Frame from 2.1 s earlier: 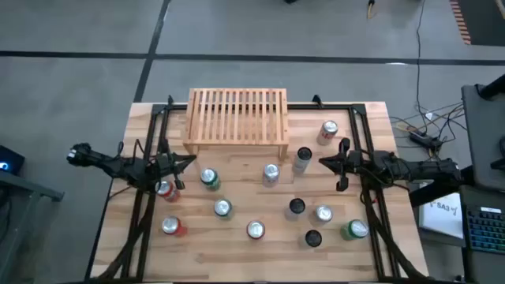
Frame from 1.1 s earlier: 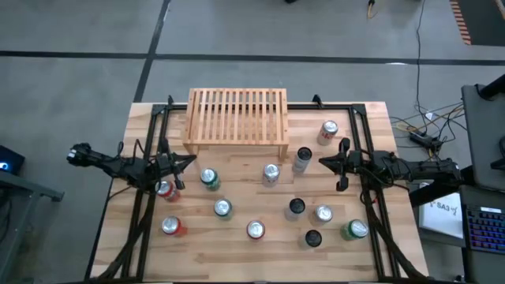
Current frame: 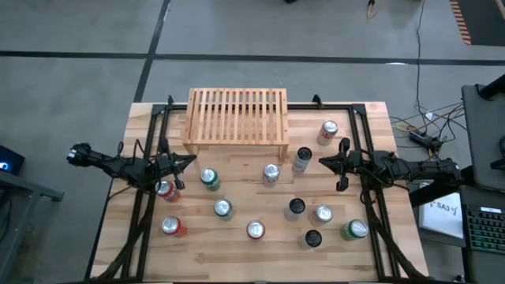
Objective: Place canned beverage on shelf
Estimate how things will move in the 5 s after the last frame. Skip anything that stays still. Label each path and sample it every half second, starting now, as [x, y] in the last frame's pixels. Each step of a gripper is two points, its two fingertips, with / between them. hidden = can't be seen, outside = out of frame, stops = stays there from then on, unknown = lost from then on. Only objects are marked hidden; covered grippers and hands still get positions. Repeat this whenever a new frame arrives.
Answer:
robot's left gripper: [196, 156]/[196, 156] [196, 156]/[196, 156] [196, 156]/[196, 156] [195, 156]/[195, 156] [191, 152]/[191, 152] [191, 152]/[191, 152] [190, 152]/[190, 152] [186, 148]/[186, 148] [186, 148]/[186, 148] [183, 153]/[183, 153] [188, 156]/[188, 156]
robot's right gripper: [316, 163]/[316, 163] [316, 163]/[316, 163] [316, 163]/[316, 163] [318, 157]/[318, 157] [319, 158]/[319, 158] [318, 158]/[318, 158] [320, 158]/[320, 158] [313, 156]/[313, 156] [302, 155]/[302, 155] [291, 167]/[291, 167] [274, 172]/[274, 172]

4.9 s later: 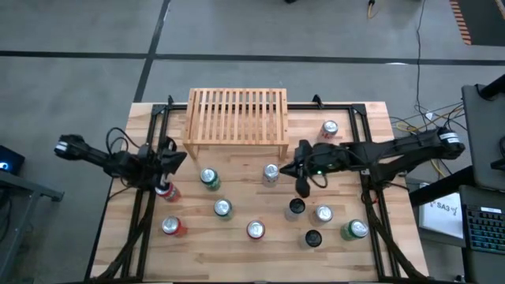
robot's left gripper: [187, 155]/[187, 155] [203, 161]/[203, 161] [206, 173]/[206, 173] [204, 170]/[204, 170] [201, 166]/[201, 166] stops
robot's right gripper: [278, 172]/[278, 172] [261, 175]/[261, 175] [261, 180]/[261, 180] [255, 182]/[255, 182] [251, 183]/[251, 183] [248, 184]/[249, 183] [244, 183]/[250, 174] [244, 183]/[250, 175] [265, 186]/[266, 174] [265, 182]/[266, 165] [265, 179]/[267, 163]

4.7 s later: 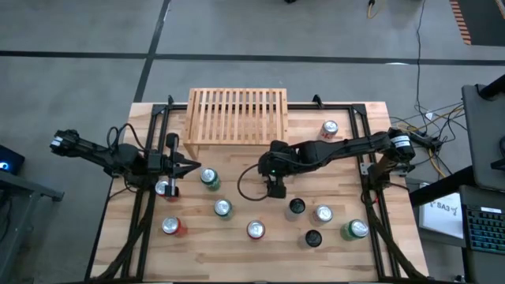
robot's right gripper: [265, 181]/[266, 164] [264, 179]/[267, 164] [258, 173]/[266, 164] [277, 174]/[287, 168] [263, 173]/[273, 168] [261, 171]/[275, 163] [266, 172]/[279, 165] [265, 172]/[278, 165] [263, 174]/[276, 166] stops

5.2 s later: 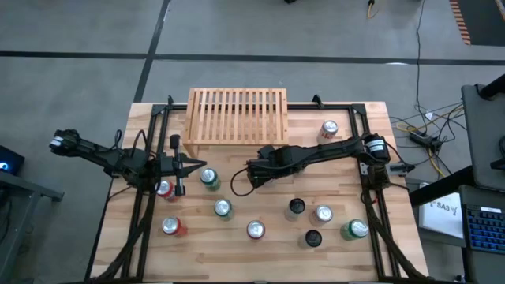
silver soda can: [268, 175] [267, 174] hidden hidden [254, 181] hidden hidden hidden hidden hidden hidden
robot's right gripper: [263, 175]/[274, 169] [262, 173]/[273, 167] [256, 175]/[266, 168] [239, 169]/[248, 161] [244, 170]/[252, 161] [254, 181]/[264, 173] [262, 182]/[272, 174] stops

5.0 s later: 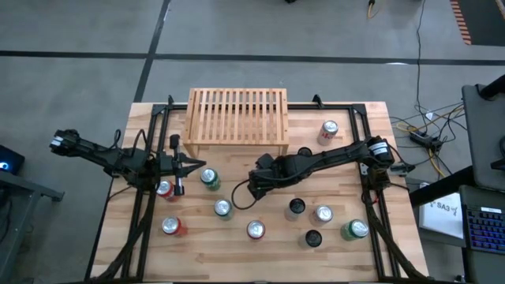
silver soda can: hidden hidden [264, 184] hidden hidden hidden [244, 151] [262, 138] [269, 133] stops
robot's right gripper: [260, 182]/[272, 174] [258, 183]/[272, 173] [258, 181]/[273, 171] [259, 186]/[274, 176] [259, 186]/[273, 178] [252, 184]/[264, 177] [237, 159]/[249, 150] [261, 136]/[274, 130] [265, 130]/[278, 124] stops

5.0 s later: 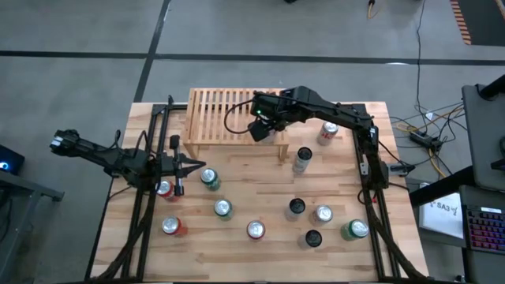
silver soda can: [267, 133] [265, 131] [264, 130] [258, 129] [257, 127] [257, 126] [257, 126] [257, 126] [255, 127] [251, 127] [248, 128]
robot's left gripper: [206, 164]/[206, 164] [206, 164]/[206, 164] [206, 164]/[206, 164] [206, 164]/[206, 164] [206, 164]/[206, 164] [208, 166]/[208, 166] [210, 168]/[210, 168] [213, 171]/[213, 171] [217, 158]/[217, 158] [214, 153]/[214, 153] [214, 154]/[214, 154]
robot's right gripper: [262, 130]/[277, 123] [258, 128]/[273, 121] [255, 126]/[271, 119] [249, 123]/[266, 116] [250, 107]/[266, 101] [273, 110]/[281, 103] [282, 118]/[282, 118] [280, 122]/[280, 122] [271, 119]/[271, 119] [264, 125]/[264, 125] [261, 130]/[261, 130]

